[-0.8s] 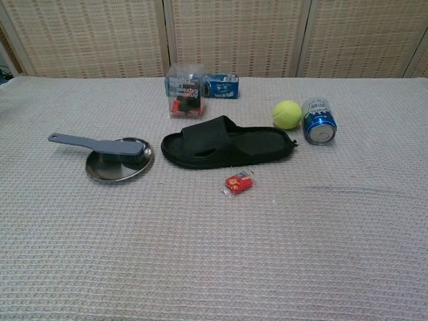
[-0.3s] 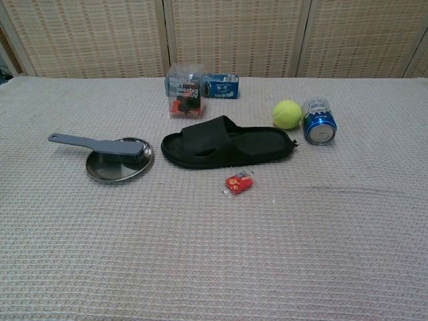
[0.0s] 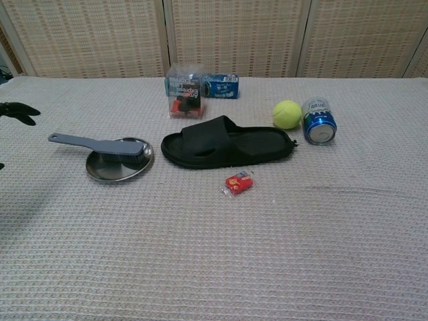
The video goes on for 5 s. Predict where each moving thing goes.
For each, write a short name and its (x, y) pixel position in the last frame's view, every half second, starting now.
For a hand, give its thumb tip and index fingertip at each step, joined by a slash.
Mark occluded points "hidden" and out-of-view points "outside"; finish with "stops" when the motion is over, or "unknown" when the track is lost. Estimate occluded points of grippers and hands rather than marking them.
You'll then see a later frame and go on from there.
grey shoe brush: (100, 147) (100, 147) (100, 147) (99, 148) (99, 146) (103, 138) (111, 128) (135, 126) (161, 126) (176, 126) (167, 129)
left robot hand: (3, 165)/(40, 113) (94, 162)/(122, 130) (98, 160)/(124, 133) (100, 159)/(121, 138) (103, 156)/(120, 138) (108, 146)/(124, 129) (117, 136)/(132, 119) (140, 134)/(154, 116) (163, 136)/(179, 117) (176, 137)/(194, 117) (171, 137)/(187, 118)
right robot hand: outside outside outside outside outside (350, 172)/(312, 135) (310, 160)/(278, 131) (283, 159)/(254, 136) (283, 165)/(254, 143) (285, 167)/(254, 144) (288, 167)/(256, 144)

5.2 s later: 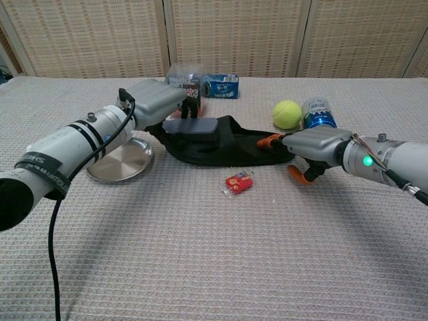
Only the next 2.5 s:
grey shoe brush: (175, 129) (183, 130) (165, 133) (157, 129) (104, 145) (98, 156)
left robot hand: (175, 137)/(195, 118) (179, 138)/(201, 122) (168, 142)/(185, 120) (160, 140)/(181, 116) (103, 154)/(125, 133) (90, 165)/(124, 136)
right robot hand: (290, 167)/(257, 144) (292, 167)/(259, 144) (294, 165)/(263, 142) (297, 141)/(264, 116) (303, 115)/(268, 83) (304, 122)/(268, 90)

